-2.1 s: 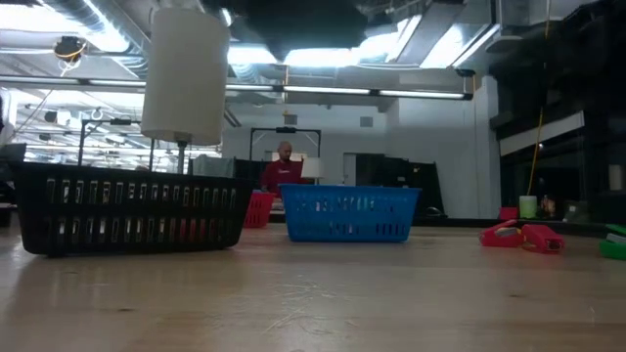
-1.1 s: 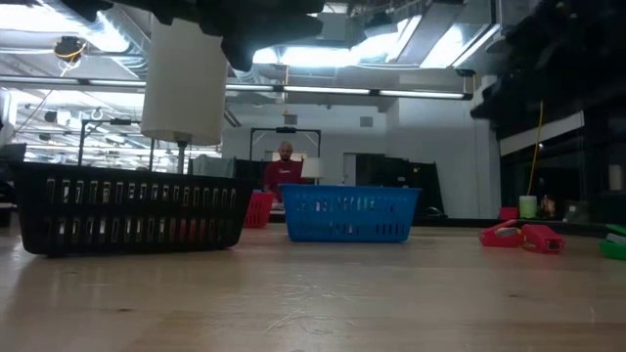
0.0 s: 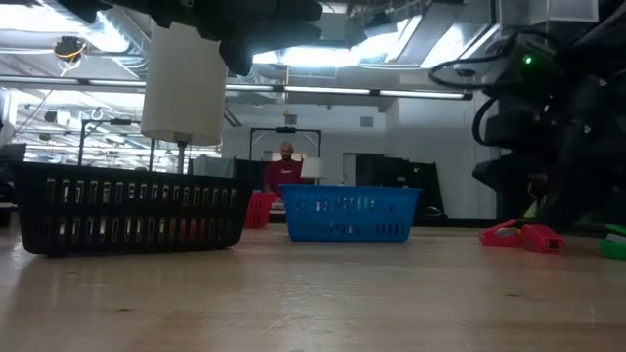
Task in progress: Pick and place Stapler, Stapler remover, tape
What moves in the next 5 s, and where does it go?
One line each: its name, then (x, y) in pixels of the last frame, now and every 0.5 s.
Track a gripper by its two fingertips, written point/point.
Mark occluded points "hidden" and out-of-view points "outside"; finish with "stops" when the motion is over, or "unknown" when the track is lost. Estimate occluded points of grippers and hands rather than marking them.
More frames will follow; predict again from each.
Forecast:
yellow staple remover: hidden hidden (442, 159) (387, 91) (355, 61) (347, 65) (346, 70) (347, 71) (323, 73) (242, 89) (153, 159)
robot's left gripper: (322, 34)/(322, 17) (321, 38)/(323, 20) (322, 58)/(329, 37) (320, 68)/(333, 45) (334, 55)/(346, 33) (340, 51)/(345, 38) (338, 50)/(342, 41) (338, 50)/(341, 44) (335, 49)/(337, 43) (253, 60)/(250, 53) (155, 114)/(147, 100)
robot's right gripper: (538, 243)/(500, 237) (511, 246)/(505, 244) (449, 186)/(446, 188) (368, 67)/(366, 72) (338, 35)/(334, 41) (329, 43)/(326, 48) (329, 42)/(325, 49) (331, 43)/(325, 52) (338, 43)/(327, 59) (339, 49)/(328, 63) (342, 59)/(331, 72)

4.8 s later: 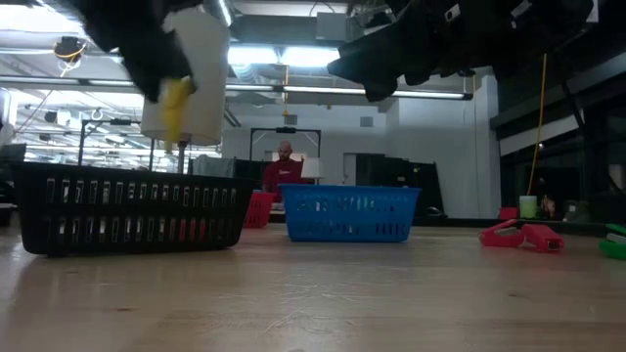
yellow staple remover: (174, 111) (120, 231) stops
green stapler: (620, 243) (620, 243) (620, 243) (620, 243) (620, 243) (620, 243) (620, 243) (611, 245) (608, 245) (617, 237) (603, 239)
robot's left gripper: (193, 87)/(187, 78) (155, 122)/(148, 111) (171, 116)/(160, 94) (229, 47)/(213, 13) (264, 28)/outside (289, 40)/(277, 11) (290, 37)/(279, 9) stops
robot's right gripper: (339, 51)/(328, 65) (342, 60)/(331, 74) (341, 57)/(330, 72) (411, 96)/(393, 121) (560, 144)/(531, 162) (613, 175)/(602, 181) outside outside outside outside (596, 243)/(596, 243)

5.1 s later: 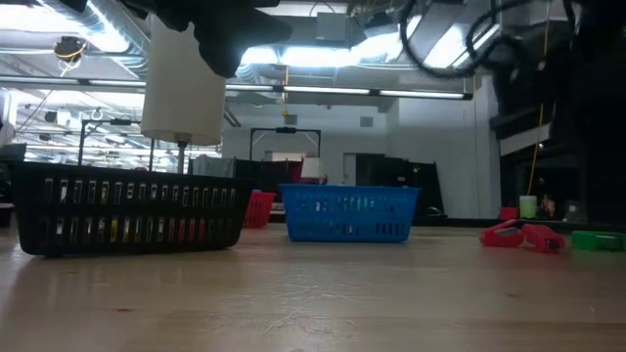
green stapler: (599, 241) (598, 241) (598, 241) (596, 241) (593, 241) (591, 240) (584, 239) (521, 172) (424, 65) (362, 62) (349, 62)
robot's left gripper: (292, 33)/(281, 5) (291, 34)/(281, 6) (292, 33)/(281, 6) (292, 32)/(281, 6) (293, 36)/(285, 12) (294, 37)/(286, 13) (295, 41)/(290, 20) (315, 14)/outside (339, 41)/(347, 17) (343, 59)/(355, 33) (334, 85)/(348, 64)
robot's right gripper: (600, 221)/(600, 221) (594, 167)/(597, 168) outside outside (611, 254)/(618, 249) (585, 243)/(592, 240) (580, 238)/(581, 238) (520, 166)/(521, 168) (421, 42)/(422, 43) (363, 53)/(365, 53) (349, 56)/(351, 56)

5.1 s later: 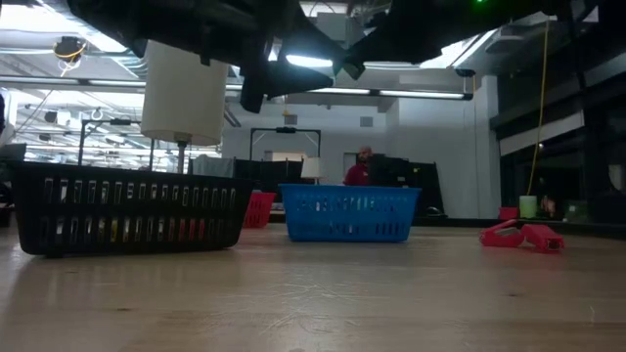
green stapler: (348, 62) (344, 57) (342, 60) (319, 52) (258, 12) (160, 73) (128, 133) (96, 192) (75, 232) stops
red stapler: (502, 235) (502, 235) (502, 235) (502, 235) (502, 235) (502, 235) (502, 235) (502, 235) (502, 235) (501, 235) (472, 200)
red stapler: (542, 239) (542, 239) (542, 239) (542, 239) (542, 239) (542, 239) (542, 239) (542, 239) (545, 239) (554, 240) (557, 241)
robot's left gripper: (334, 84)/(348, 63) (338, 73)/(348, 56) (341, 69)/(344, 64) (319, 68)/(322, 63) (258, 9)/outside (157, 82)/(150, 71) (108, 168)/(98, 162) (123, 182)/(109, 176) (157, 169)/(132, 156) (162, 163)/(137, 148) (185, 135)/(159, 116)
robot's right gripper: (348, 52)/(350, 52) (343, 42)/(345, 42) (343, 41)/(345, 42) (339, 30)/(345, 35) (338, 13)/(345, 27) (352, 25)/(348, 46) (445, 21)/(421, 48) (500, 152)/(488, 162) (503, 203)/(494, 203) (495, 244)/(489, 240) (469, 211)/(467, 212)

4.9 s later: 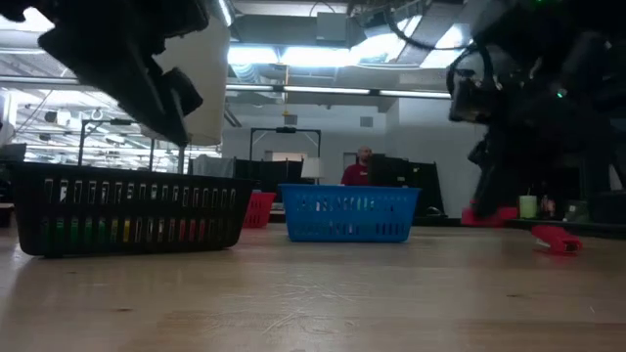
red stapler: (483, 214) (397, 109) (350, 15) (342, 4) hidden hidden (330, 1) (249, 7) (186, 50) (145, 104) (153, 167)
robot's left gripper: (180, 144)/(155, 126) (262, 68)/(247, 49) (302, 14)/outside (330, 8)/outside (351, 8)/outside (353, 9)/(355, 3) (336, 26)/(338, 20) (268, 34)/(267, 26) (191, 103)/(187, 97) (137, 133)/(129, 128) (142, 135)/(132, 130)
robot's right gripper: (478, 221)/(475, 221) (395, 110)/(393, 114) (346, 11)/(345, 18) outside outside outside outside/(323, 6) (335, 13)/(328, 44) (340, 31)/(334, 62) (367, 59)/(355, 98) (390, 81)/(375, 121)

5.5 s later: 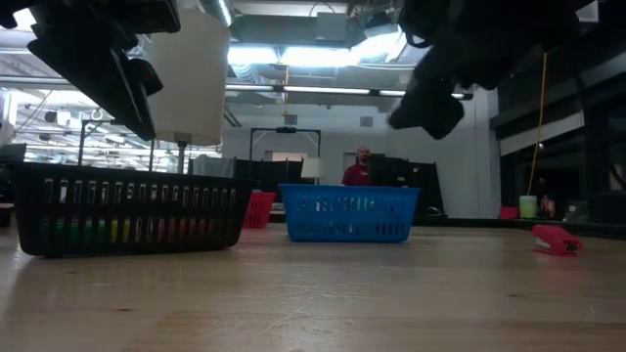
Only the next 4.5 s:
red stapler: (557, 241) (557, 241) (557, 241) (557, 241) (557, 241) (557, 241) (539, 241) (509, 242) (472, 246) (457, 247)
robot's left gripper: (150, 138)/(133, 129) (174, 114)/(157, 98) (190, 95)/(173, 76) (192, 94)/(175, 76) (196, 90)/(179, 70) (197, 89)/(180, 70) (203, 90)/(189, 73) stops
robot's right gripper: (412, 77)/(389, 122) (508, 79)/(478, 136) (583, 141)/(565, 185) (569, 163)/(570, 197) (576, 208)/(594, 225) (574, 247)/(594, 254) (563, 257)/(580, 258) (576, 258)/(577, 258) (514, 217)/(514, 217) (511, 200)/(488, 202)

